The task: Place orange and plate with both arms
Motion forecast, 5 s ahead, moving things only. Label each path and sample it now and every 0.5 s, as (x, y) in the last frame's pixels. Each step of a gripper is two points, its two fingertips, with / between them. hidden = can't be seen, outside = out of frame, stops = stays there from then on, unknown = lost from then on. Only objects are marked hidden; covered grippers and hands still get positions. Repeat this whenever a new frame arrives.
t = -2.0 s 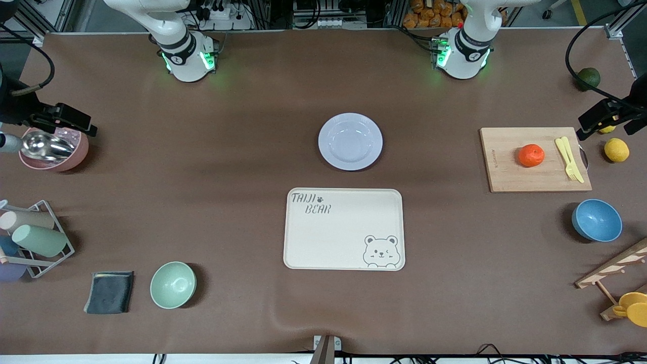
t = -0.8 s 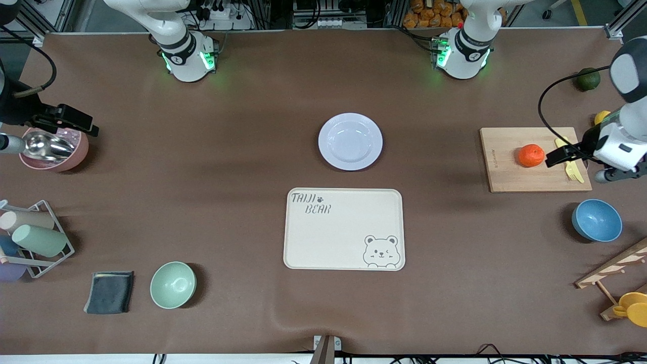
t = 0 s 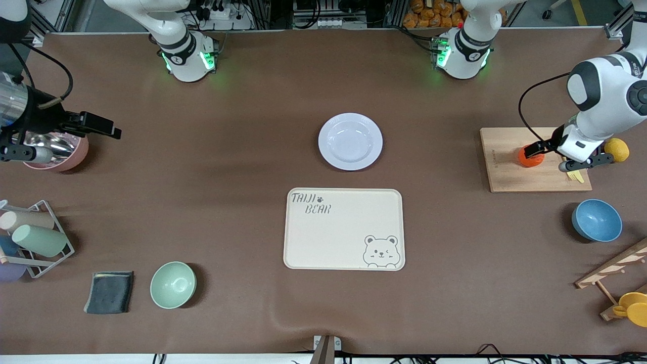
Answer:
orange: (531, 156) (531, 156) (531, 156) (531, 156) (528, 160) (516, 175) (438, 170) hidden hidden hidden hidden
robot's left gripper: (527, 156)/(554, 151) (522, 158)/(548, 153) (523, 158)/(549, 154) (519, 158)/(545, 154) (523, 160)/(542, 158) (507, 175)/(528, 175) (428, 175)/(449, 174) (360, 153)/(380, 151) (344, 140)/(362, 138) (339, 143)/(361, 140) (360, 160)/(388, 152)
robot's right gripper: (87, 133)/(120, 135) (117, 139)/(144, 141) (148, 145)/(168, 148) (175, 151)/(191, 156) (199, 152)/(215, 157) (214, 151)/(226, 155) (232, 153)/(242, 156) (244, 152)/(254, 153) (257, 152)/(266, 152) (261, 152)/(271, 152) (271, 153)/(280, 150)

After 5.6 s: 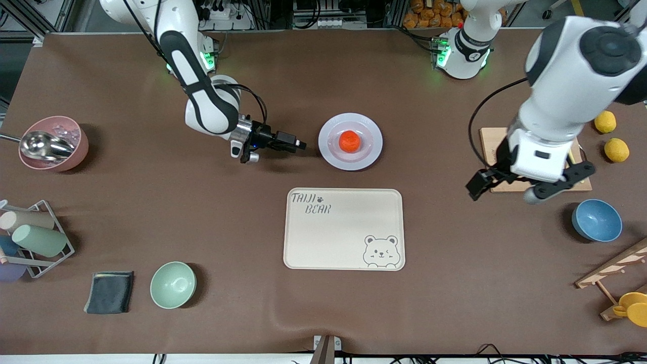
orange: (349, 142) (349, 142) (349, 142) (349, 142) (350, 142) (357, 145) (365, 151) (365, 164) (356, 192) (354, 210) (352, 229)
white plate: (350, 142) (350, 142) (350, 142) (350, 142) (351, 142) (353, 142) (357, 144) (357, 154) (350, 182) (349, 200) (347, 219)
robot's left gripper: (472, 196)/(503, 181) (510, 183)/(546, 172) (550, 165)/(588, 157) (544, 161)/(582, 154) (543, 161)/(581, 154) (543, 160)/(581, 154) (542, 160)/(580, 154) (539, 159)/(578, 153) stops
robot's right gripper: (296, 150)/(306, 146) (306, 154)/(315, 151) (315, 152)/(324, 149) (320, 150)/(328, 148) (325, 147)/(332, 146) (329, 149)/(331, 149) (334, 150)/(335, 150) (332, 158)/(333, 157) (322, 191)/(322, 191) (318, 218)/(319, 219) (320, 224)/(320, 224)

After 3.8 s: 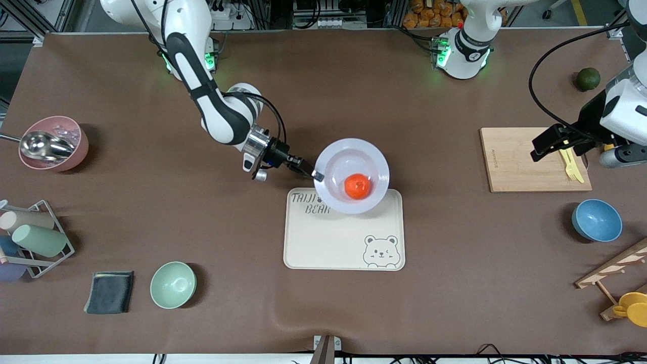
orange: (357, 186) (355, 204) (352, 223) (353, 234) (357, 233) (351, 231) stops
white plate: (351, 176) (349, 194) (348, 212) (347, 225) stops
robot's right gripper: (323, 180)/(324, 180) (319, 212)/(319, 212) (320, 223)/(320, 224) (320, 224)/(320, 225) (317, 225)/(320, 226) (311, 224)/(316, 226) (307, 223)/(313, 228) (294, 222)/(302, 229) (259, 207)/(273, 217) (206, 194)/(223, 205) (156, 185)/(174, 192)

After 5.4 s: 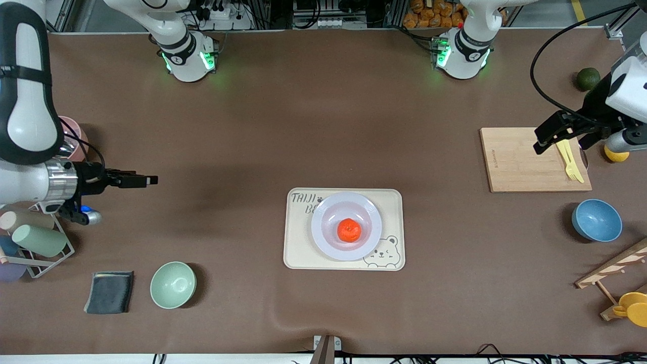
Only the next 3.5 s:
robot's left gripper: (538, 151)/(579, 146) (539, 150)/(580, 145) (536, 146)/(578, 143) (540, 136)/(585, 135) (541, 136)/(586, 135) (544, 136)/(589, 135) (542, 137)/(586, 136) (538, 141)/(582, 141)
robot's right gripper: (136, 175)/(156, 179) (103, 153)/(131, 154) (73, 132)/(108, 132) (61, 132)/(99, 132) stops

